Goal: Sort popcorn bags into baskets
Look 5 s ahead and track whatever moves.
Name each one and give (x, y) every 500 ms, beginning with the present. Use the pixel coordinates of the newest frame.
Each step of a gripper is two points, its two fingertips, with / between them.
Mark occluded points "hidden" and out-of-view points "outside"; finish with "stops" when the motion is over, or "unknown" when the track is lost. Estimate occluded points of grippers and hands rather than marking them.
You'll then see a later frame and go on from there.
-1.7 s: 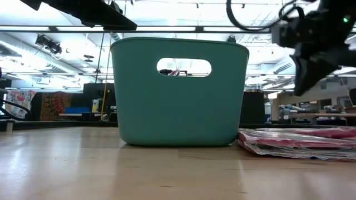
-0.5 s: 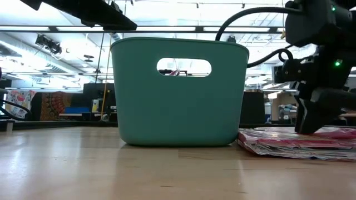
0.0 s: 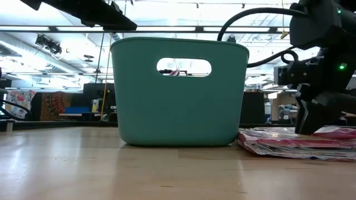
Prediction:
robot's left gripper: (136, 27)/(131, 23) (137, 29)/(131, 26) (156, 37)/(152, 34) (168, 43)/(166, 41) (169, 47)/(166, 44) (165, 51)/(161, 50) (160, 59)/(155, 59) (157, 61)/(151, 60) (165, 54)/(160, 53) (187, 42)/(186, 40) (185, 47)/(183, 47)
robot's right gripper: (301, 138)/(299, 135) (296, 126)/(296, 126) (289, 112)/(289, 112) (283, 98)/(283, 98) (286, 98)/(286, 97) (299, 128)/(294, 121) (298, 138)/(293, 128) (299, 135)/(299, 134) (292, 111)/(292, 111) (293, 101)/(293, 101) (317, 124)/(312, 117)

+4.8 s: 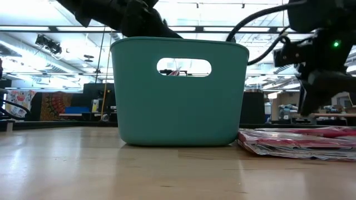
red and white popcorn bag: (313, 133) (311, 133) (309, 133) (303, 131) (296, 124) (284, 104) (268, 84) (246, 54) (224, 23) (201, 6) (177, 33)
red and white popcorn bag: (301, 146) (298, 146) (295, 146) (292, 145) stops
robot's left gripper: (188, 44)/(187, 43) (181, 54)/(178, 54) (177, 58)/(172, 59) (177, 58)/(172, 59) (179, 55)/(174, 55) (187, 37)/(184, 34) (188, 36)/(184, 32) (187, 30)/(182, 22) (163, 3)/outside (141, 18)/(133, 11) (126, 14)/(120, 6)
robot's right gripper: (303, 116)/(301, 111) outside/(339, 112) outside/(341, 117) (355, 142)/(337, 127) (339, 116)/(338, 115) (318, 77)/(318, 77) (285, 46)/(285, 46) (254, 1)/(254, 1) outside outside (170, 3)/(170, 3)

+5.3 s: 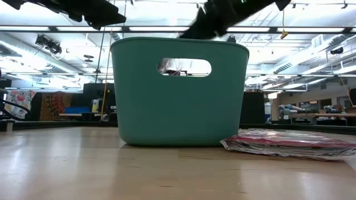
red and white popcorn bag: (164, 71) (171, 84) (170, 87) stops
robot's right gripper: (175, 41)/(176, 41) (188, 66)/(189, 66) (208, 71)/(208, 71) (278, 87)/(272, 89) (303, 111)/(296, 109) (275, 125)/(273, 124) (258, 128)/(258, 127) (263, 137)/(263, 137) (255, 107)/(255, 107) (272, 120)/(270, 120) (305, 119)/(294, 117)

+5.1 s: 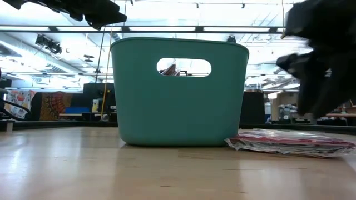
teal plastic basket: (179, 92) (178, 92) (167, 92) (155, 92) (152, 92) (152, 92) (152, 92) (152, 92) (149, 92) (144, 92) (139, 92)
red and white popcorn bag: (170, 89) (169, 89) (161, 90) (152, 90) (150, 91) (150, 91) (150, 91) (150, 91) (148, 91) (146, 91) (143, 92)
red and white popcorn bag: (290, 143) (291, 144) (272, 135) (250, 125) (245, 127) (248, 134) (268, 140) (263, 139) (255, 139) (242, 139) (229, 139)
robot's left gripper: (126, 18)/(121, 9) (126, 17)/(121, 9) (126, 17)/(121, 9) (127, 20)/(122, 12) (146, 31)/(142, 25) (185, 32)/(182, 22) (197, 35)/(192, 27) (192, 40)/(185, 34) (190, 42)/(184, 36) stops
robot's right gripper: (313, 117)/(299, 115) (327, 149)/(307, 139) (303, 145)/(299, 141) (286, 118)/(286, 117) (278, 98)/(278, 98) (264, 84)/(264, 84) (296, 114)/(285, 110) (298, 134)/(280, 121) (290, 141)/(274, 127) (267, 137)/(254, 121) (265, 140)/(251, 124)

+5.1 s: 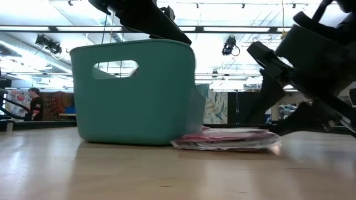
teal plastic basket: (138, 92) (135, 93) (133, 93) (130, 93) stops
red and white popcorn bag: (226, 139) (212, 133) (208, 115) (211, 66) (191, 47) (176, 61) (164, 81) (157, 94) (156, 97) stops
robot's left gripper: (190, 43)/(182, 38) (187, 46)/(179, 42) (176, 5)/outside (155, 22)/(146, 18) outside outside outside outside outside (130, 6)/outside (132, 9)/(124, 3)
robot's right gripper: (260, 139)/(246, 123) (244, 123)/(237, 113) (242, 109)/(242, 108) (239, 60)/(239, 60) (221, 33)/(221, 33) (197, 55)/(197, 55) (176, 74)/(176, 73) (176, 78)/(173, 69) (197, 57)/(195, 50) (201, 88)/(199, 84) (212, 109)/(212, 104)

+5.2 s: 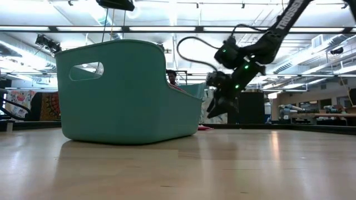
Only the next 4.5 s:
red and white popcorn bag: (188, 127) (188, 127) (188, 127) (189, 127) (193, 127) (196, 128) (222, 128) (228, 128) stops
robot's left gripper: (134, 8)/(127, 2) (133, 9)/(127, 3) (133, 9)/(127, 4) (134, 16)/(127, 12) (138, 16)/(130, 12) (137, 16)/(130, 12) (136, 19)/(128, 15) stops
robot's right gripper: (207, 116)/(207, 111) (200, 130)/(200, 124) (203, 129)/(203, 128) (207, 93)/(207, 93) (206, 119)/(207, 117) (199, 130)/(201, 128) (247, 124)/(248, 123) (227, 100)/(229, 100) (225, 126)/(227, 126) (226, 123)/(228, 125)

